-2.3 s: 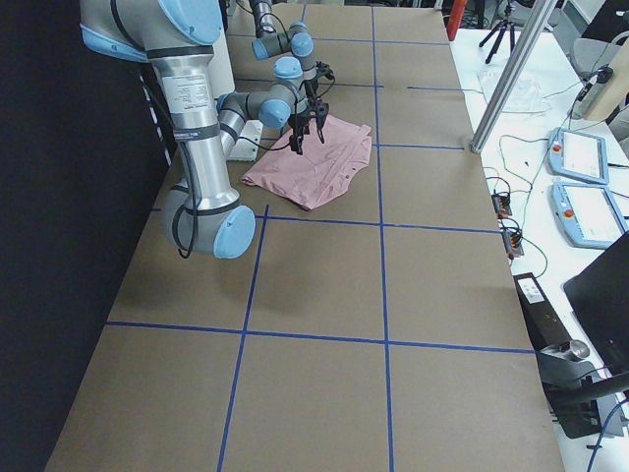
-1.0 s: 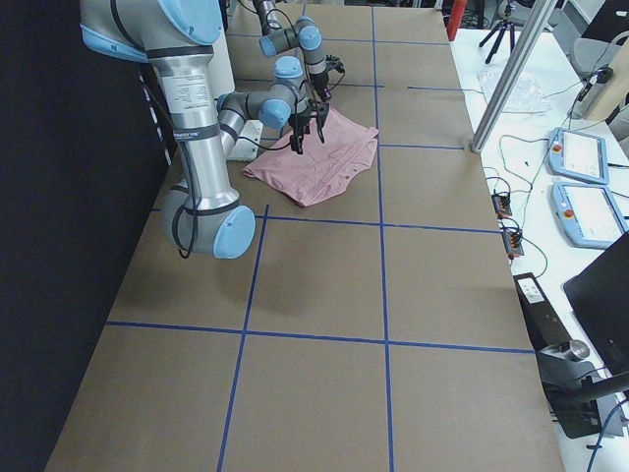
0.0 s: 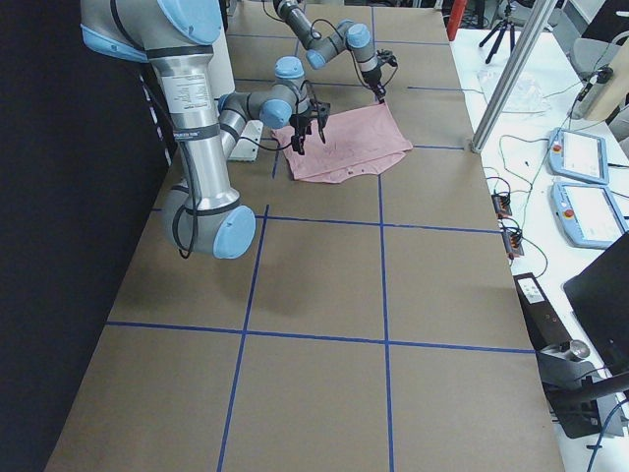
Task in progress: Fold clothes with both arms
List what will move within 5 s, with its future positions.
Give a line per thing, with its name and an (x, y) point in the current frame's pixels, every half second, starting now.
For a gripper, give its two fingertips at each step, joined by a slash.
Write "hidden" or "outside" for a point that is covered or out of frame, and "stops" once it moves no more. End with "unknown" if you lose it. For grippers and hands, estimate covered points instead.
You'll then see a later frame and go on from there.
pink shirt: (345, 144) (355, 144) stops
robot's left gripper: (381, 106)/(381, 106) (401, 117)/(401, 118) (409, 116)/(410, 118) (397, 107)/(404, 115) (361, 92)/(370, 100) (320, 99)/(331, 107) (295, 110)/(307, 120) (292, 113)/(303, 121) stops

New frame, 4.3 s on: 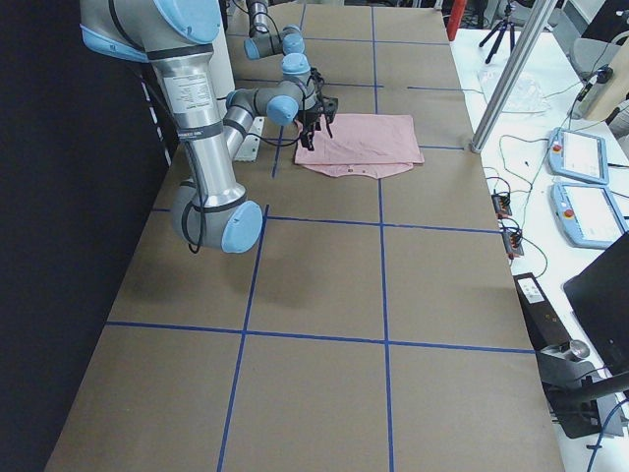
robot's left gripper: (293, 113)/(304, 121) (293, 115)/(302, 122) (297, 119)/(298, 119) (300, 114)/(300, 115) (301, 111)/(302, 111) (303, 110)/(303, 110) (304, 110)/(304, 110) (305, 109)/(305, 110) (306, 109)/(306, 109) (306, 109)/(306, 109) (298, 109)/(298, 109)
robot's right gripper: (318, 132)/(312, 150) (318, 131)/(312, 150) (319, 132)/(312, 151) (318, 137)/(311, 155) (314, 144)/(304, 160) (313, 148)/(302, 162) (310, 153)/(299, 166) (309, 156)/(299, 167) (304, 162)/(302, 165) (304, 161)/(303, 162) (305, 149)/(304, 150)

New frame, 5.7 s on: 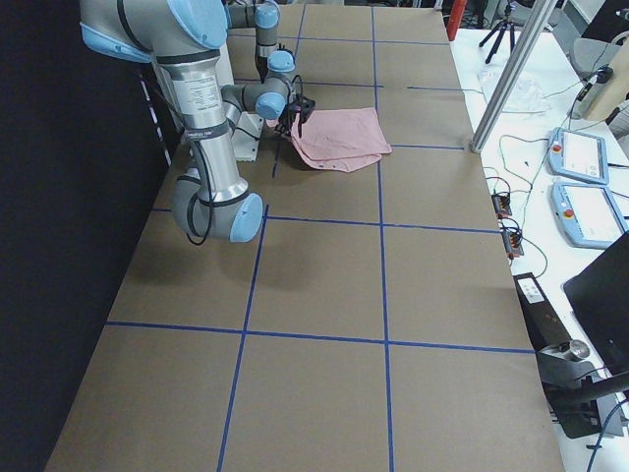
pink shirt: (335, 138) (333, 138) (335, 138) (340, 139) (345, 140) (355, 141) (365, 143) stops
robot's left gripper: (268, 102)/(268, 102) (274, 99)/(274, 99) (294, 96)/(295, 96) (296, 99)/(297, 100) (304, 97)/(304, 98) (343, 100)/(343, 101) (370, 95)/(377, 100) (373, 90)/(383, 96) (383, 70)/(390, 77) (392, 24)/(391, 33) outside
robot's right gripper: (290, 135)/(289, 136) (280, 134)/(279, 135) (291, 135)/(290, 137) (305, 137)/(304, 138) (317, 134)/(317, 135) (360, 137)/(360, 138) (391, 144)/(390, 148) (407, 138)/(401, 154) (422, 142)/(420, 160) (408, 188)/(414, 208) (358, 255)/(368, 284)

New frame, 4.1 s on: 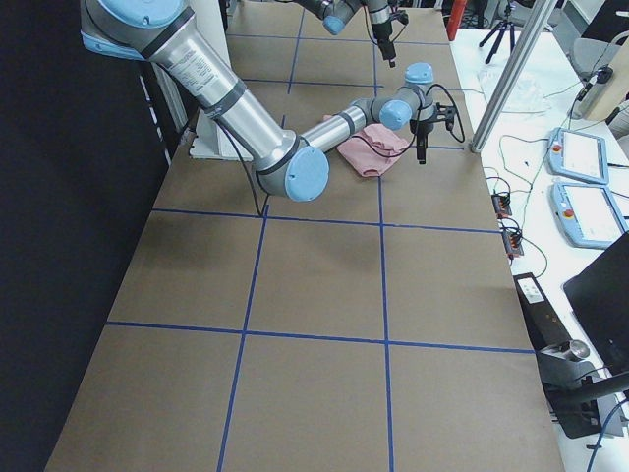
robot's left gripper: (385, 65)/(391, 72) (392, 17)/(390, 27) outside outside outside outside/(355, 4) stops
robot's right gripper: (423, 146)/(422, 164) (402, 197)/(409, 217) (351, 264)/(360, 294) (327, 291)/(333, 324) (322, 297)/(327, 332) (322, 300)/(326, 335) (326, 302)/(328, 338) (341, 296)/(344, 332) (350, 293)/(352, 329) stops

